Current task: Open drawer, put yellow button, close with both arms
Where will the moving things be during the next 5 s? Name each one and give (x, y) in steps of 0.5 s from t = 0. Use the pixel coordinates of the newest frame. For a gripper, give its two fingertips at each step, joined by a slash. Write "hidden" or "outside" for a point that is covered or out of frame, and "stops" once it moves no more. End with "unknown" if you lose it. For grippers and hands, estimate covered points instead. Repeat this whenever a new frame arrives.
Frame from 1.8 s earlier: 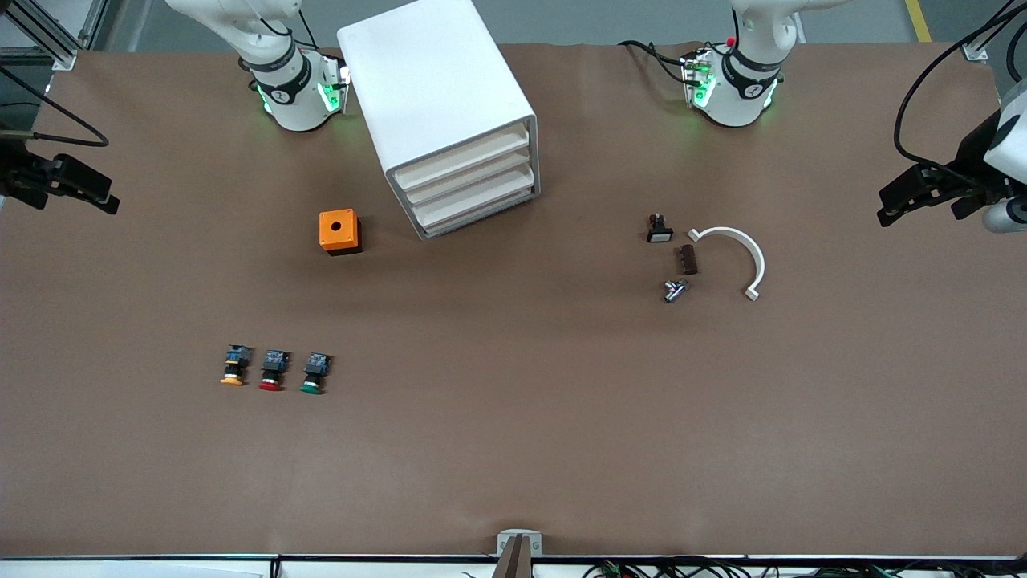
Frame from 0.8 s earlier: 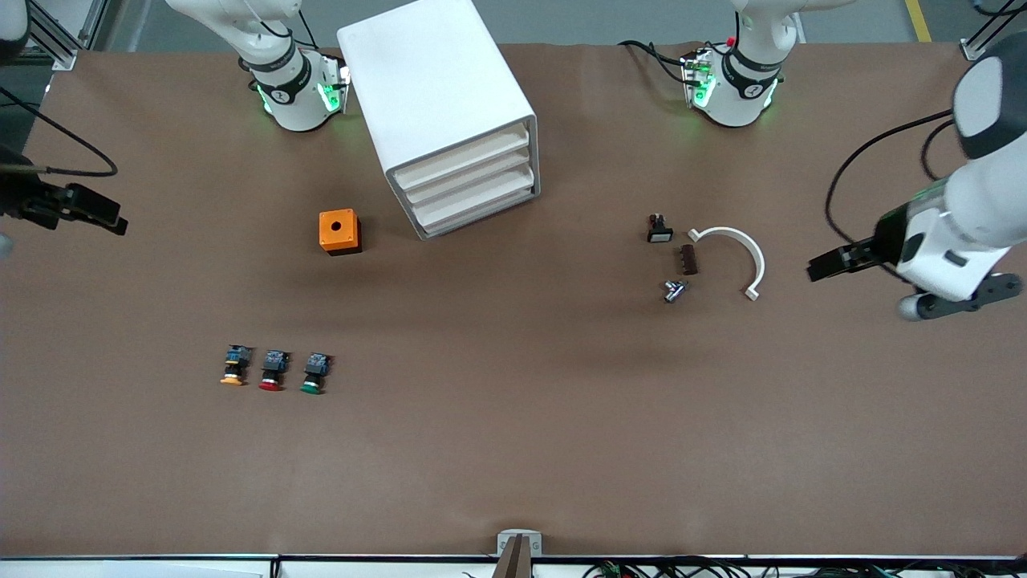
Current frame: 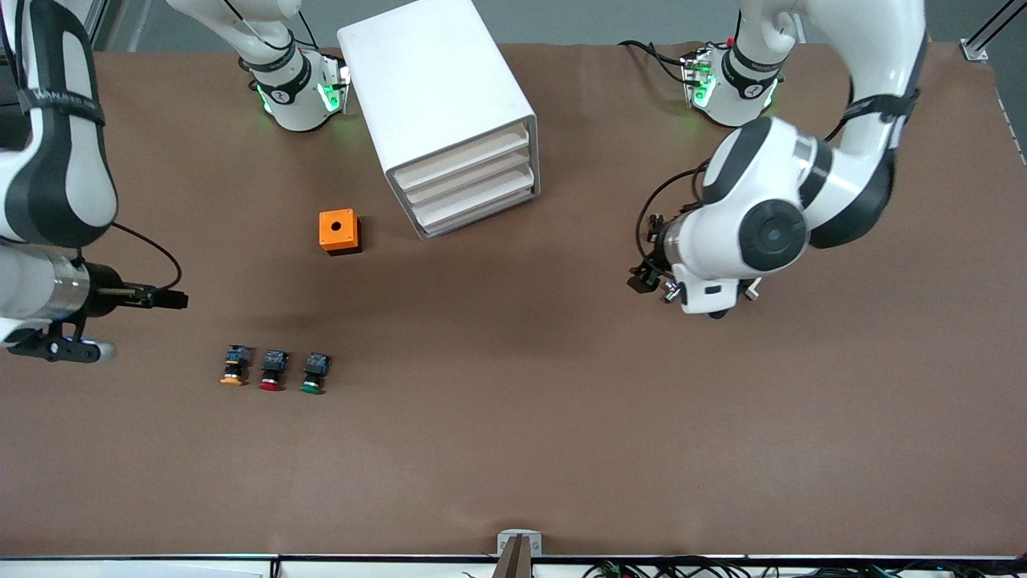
yellow push button: (236, 364) (236, 364) (236, 364) (235, 365) (230, 367) (232, 359) (234, 351) (245, 338) (291, 299) (338, 261) (418, 239)
white drawer: (441, 109) (441, 109) (441, 109) (441, 109) (443, 112) (453, 133) (463, 155) (473, 174) (479, 187) (485, 199) (485, 199)
robot's left gripper: (634, 272)/(664, 230) (576, 261)/(588, 214) (524, 246)/(524, 202) (499, 213)/(493, 180) (486, 178)/(481, 151) (478, 163)/(474, 150) (480, 168)/(479, 163) (513, 222)/(512, 217) (535, 255)/(532, 244) (575, 290)/(564, 256) (646, 327)/(637, 286)
robot's right gripper: (132, 296)/(183, 301) (164, 327)/(209, 333) (194, 344)/(235, 349) (215, 345)/(247, 349) (226, 349)/(240, 351) (219, 359)/(233, 358) (212, 346)/(228, 345) (242, 313)/(258, 316) (288, 276)/(304, 284) (353, 235)/(366, 248) (441, 217)/(450, 232)

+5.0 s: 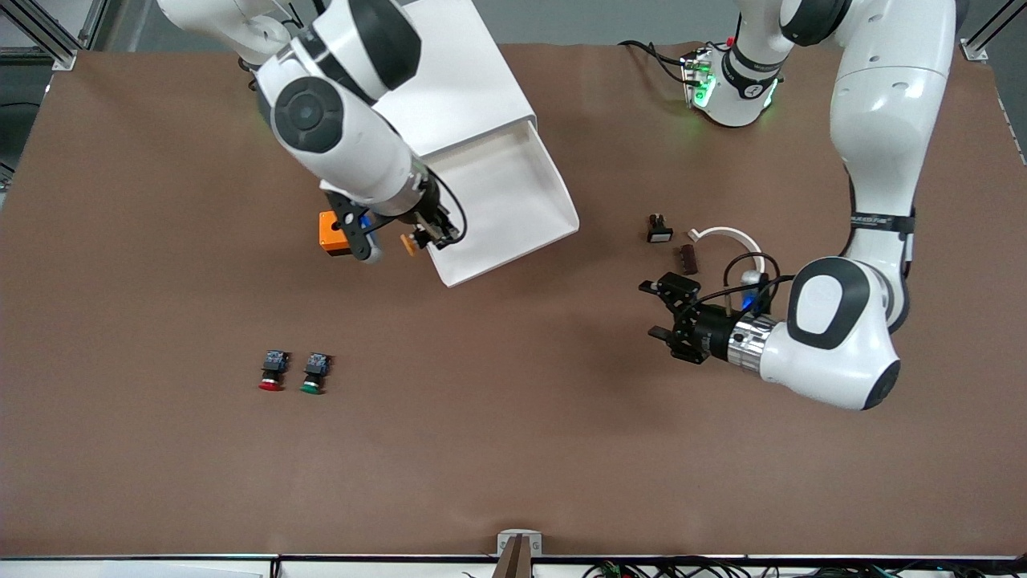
yellow push button: (422, 238) (465, 243) (496, 247) (496, 247) (496, 247) hidden hidden hidden (435, 162) stops
white drawer: (485, 199) (485, 199) (485, 199) (485, 199) (480, 189) (463, 155) (447, 121) (441, 109) stops
robot's left gripper: (650, 328)/(641, 287) (698, 341)/(697, 292) (673, 345)/(693, 300) (609, 338)/(640, 302) (530, 291)/(568, 266) (492, 256)/(534, 238) (459, 206)/(500, 191) (452, 195)/(493, 182) (515, 283)/(556, 262) (646, 362)/(690, 334) (768, 361)/(815, 329)
robot's right gripper: (445, 216)/(454, 232) (508, 221)/(513, 237) (510, 228)/(518, 254) (469, 248)/(483, 294) (351, 266)/(379, 310) (200, 263)/(240, 294) (61, 249)/(119, 259) (49, 239)/(111, 245) (53, 223)/(114, 228) (49, 219)/(111, 224) (36, 218)/(101, 222)

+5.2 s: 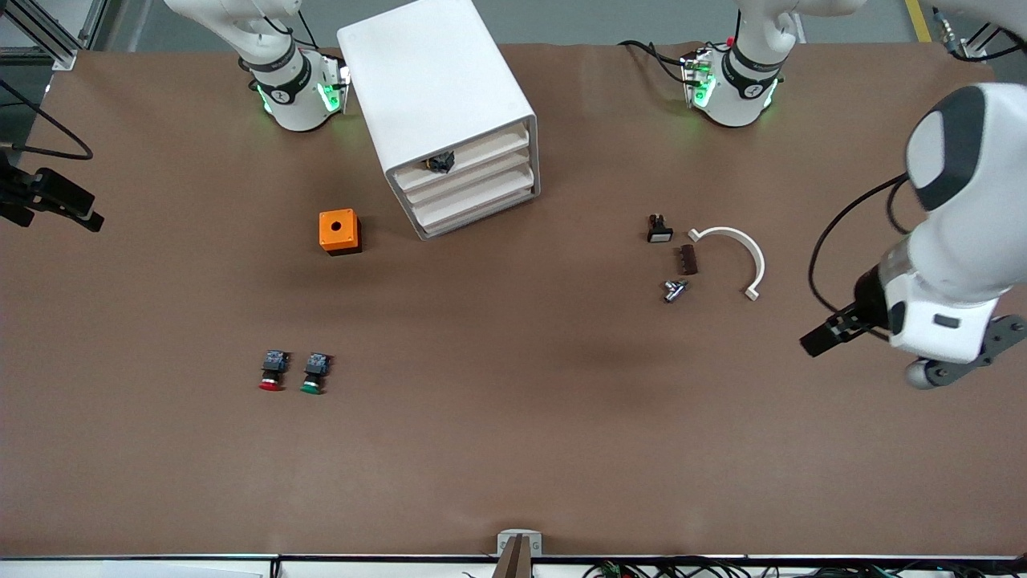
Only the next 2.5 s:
robot's left gripper: (805, 349)/(856, 319) (904, 278)/(967, 257) (891, 216)/(958, 202) (865, 205)/(935, 200) (842, 202)/(912, 200) (864, 204)/(934, 201)

